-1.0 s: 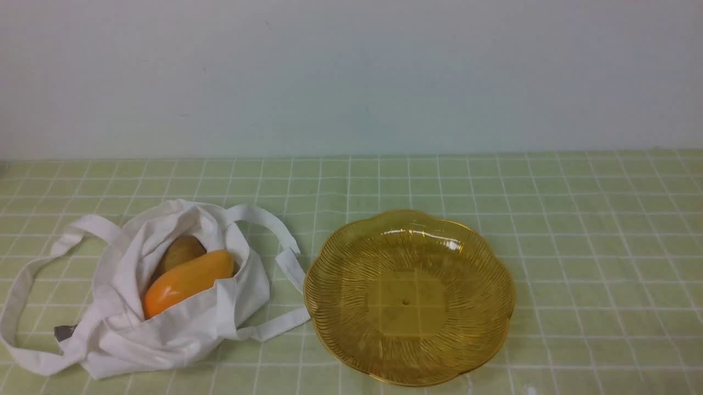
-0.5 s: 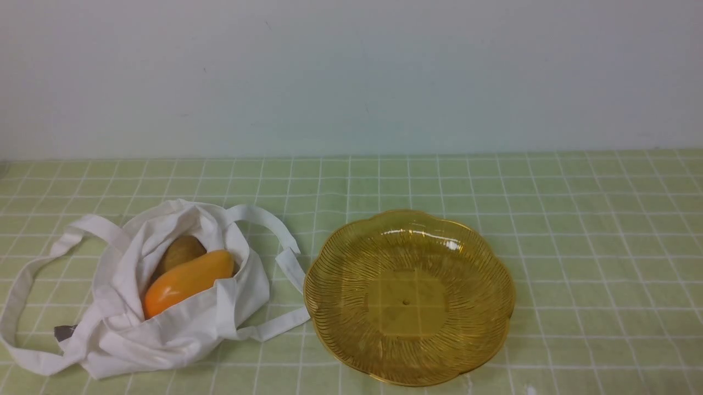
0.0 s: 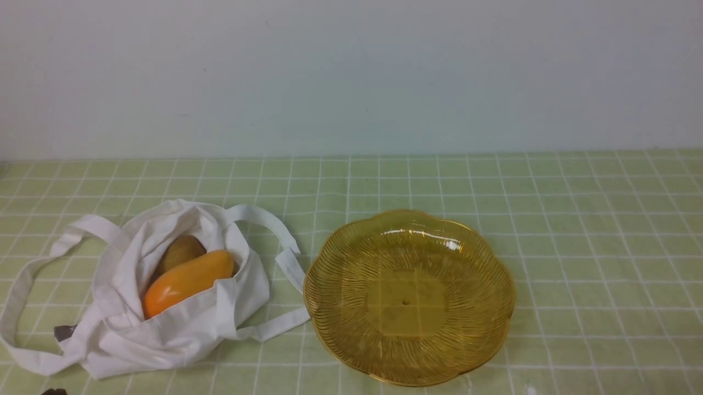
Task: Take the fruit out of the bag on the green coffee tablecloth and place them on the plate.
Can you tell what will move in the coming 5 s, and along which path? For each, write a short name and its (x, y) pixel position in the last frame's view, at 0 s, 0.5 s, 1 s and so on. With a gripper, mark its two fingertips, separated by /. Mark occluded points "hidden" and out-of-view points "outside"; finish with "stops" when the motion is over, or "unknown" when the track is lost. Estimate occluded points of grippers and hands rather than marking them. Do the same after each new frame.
orange mango: (188, 285) (188, 285) (188, 285) (188, 285) (188, 285) (188, 285) (186, 286) (173, 274) (177, 217) (168, 248) (248, 266)
robot's left gripper: outside outside (52, 269)/(52, 269) (158, 258)/(158, 258) (179, 226)/(189, 232) (176, 256)/(212, 276) (180, 269)/(211, 287) (171, 269)/(203, 287) (159, 196)/(197, 212) (163, 219)/(201, 231) (206, 173)/(245, 191)

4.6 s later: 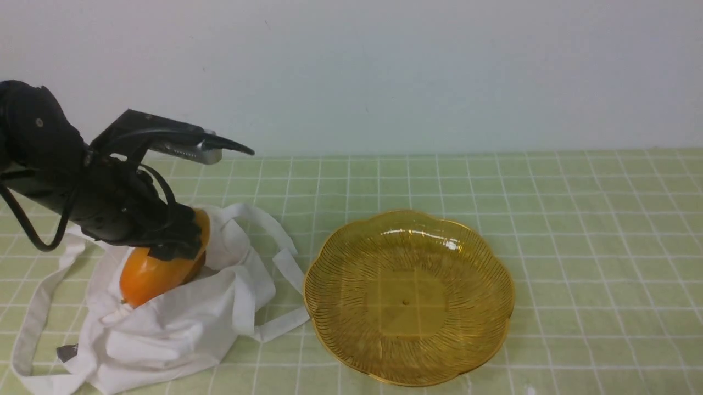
orange mango: (166, 259) (269, 268) (372, 277) (403, 289) (410, 295) (423, 316) (429, 328) (428, 326) (425, 323) stops
robot's left gripper: (152, 237)/(191, 249) (252, 184)/(290, 205) (379, 256)/(415, 274) (388, 262)/(438, 284) (348, 183)/(351, 184) (227, 184)/(227, 184) (126, 222)/(126, 222) (71, 280)/(71, 280) outside outside outside

